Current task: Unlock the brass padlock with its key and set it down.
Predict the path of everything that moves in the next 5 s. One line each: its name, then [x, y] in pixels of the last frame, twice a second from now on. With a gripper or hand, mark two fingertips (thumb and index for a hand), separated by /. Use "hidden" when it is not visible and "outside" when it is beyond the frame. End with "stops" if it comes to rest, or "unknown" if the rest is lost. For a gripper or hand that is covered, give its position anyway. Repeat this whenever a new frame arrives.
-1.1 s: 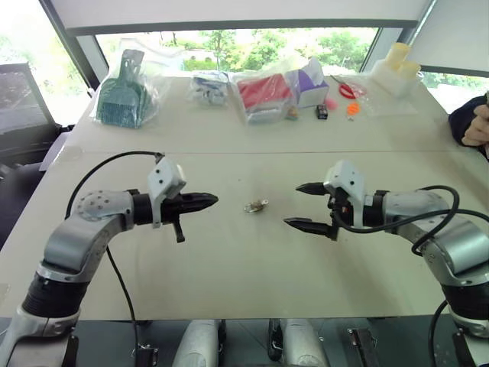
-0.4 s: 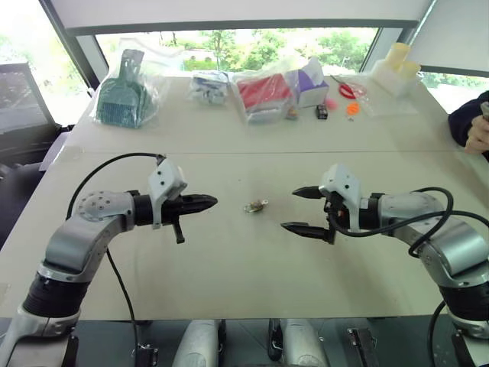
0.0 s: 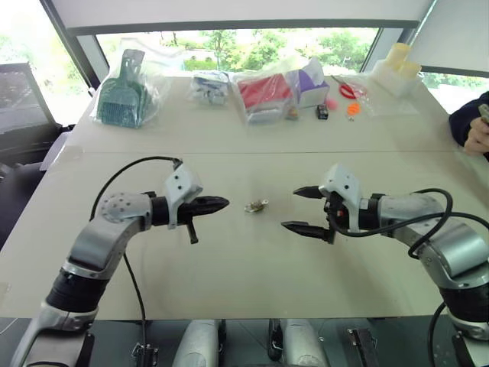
brass padlock with key: [256, 206] [256, 205] [257, 203] [256, 201] [254, 202] [254, 202] [253, 200] [250, 200] [243, 197] [237, 194] [235, 193]
grey phone: [485, 113] [486, 115] [487, 116] [486, 118] [483, 121] [481, 123] [479, 126] [477, 128] [477, 130] stops
left gripper: [228, 201]/[229, 203] [242, 196]/[246, 204] [254, 198]/[256, 203] [254, 201]/[256, 203] [236, 199]/[240, 208] [243, 187]/[253, 212] [251, 192]/[257, 207] [252, 194]/[257, 204] [247, 191]/[250, 202] [242, 188]/[244, 200] [240, 187]/[241, 199]
right gripper: [293, 192]/[280, 223] [293, 191]/[279, 223] [293, 191]/[278, 223] [286, 187]/[272, 220] [274, 184]/[264, 219] [278, 186]/[268, 221] [279, 186]/[269, 222] [277, 187]/[267, 219] [263, 188]/[257, 209] [249, 190]/[247, 199] [243, 191]/[242, 194]
human hand on the left: [483, 122]/[487, 135] [484, 123]/[487, 137] [485, 125]/[487, 140] [484, 125]/[487, 140] [479, 122]/[487, 138] [474, 120]/[484, 136] [471, 121]/[482, 138] [467, 122]/[480, 140] [469, 125]/[482, 146] [471, 129]/[484, 152] [472, 131]/[485, 155]

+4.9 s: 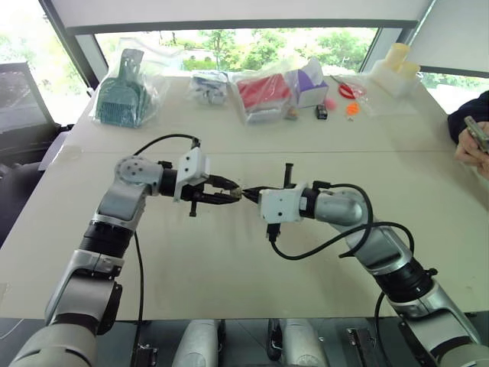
brass padlock with key: [234, 193] [237, 194] [230, 186] [228, 185] [227, 183] [226, 183] [227, 183] [230, 182] [235, 180] [245, 184] [248, 193]
left gripper: [239, 187]/[241, 199] [244, 188]/[244, 200] [235, 181]/[235, 193] [234, 179]/[234, 191] [233, 177]/[233, 189] [235, 174]/[235, 199] [227, 163]/[229, 183] [225, 181]/[226, 186] [220, 186]/[220, 188] [211, 194]/[211, 196] [210, 204]/[211, 206]
right gripper: [242, 190]/[241, 193] [246, 193]/[245, 196] [245, 173]/[247, 194] [238, 175]/[239, 190] [230, 177]/[231, 187] [226, 178]/[227, 184] [227, 177]/[228, 184] [229, 177]/[230, 184] [234, 176]/[235, 182] [242, 176]/[244, 189] [241, 177]/[246, 203]

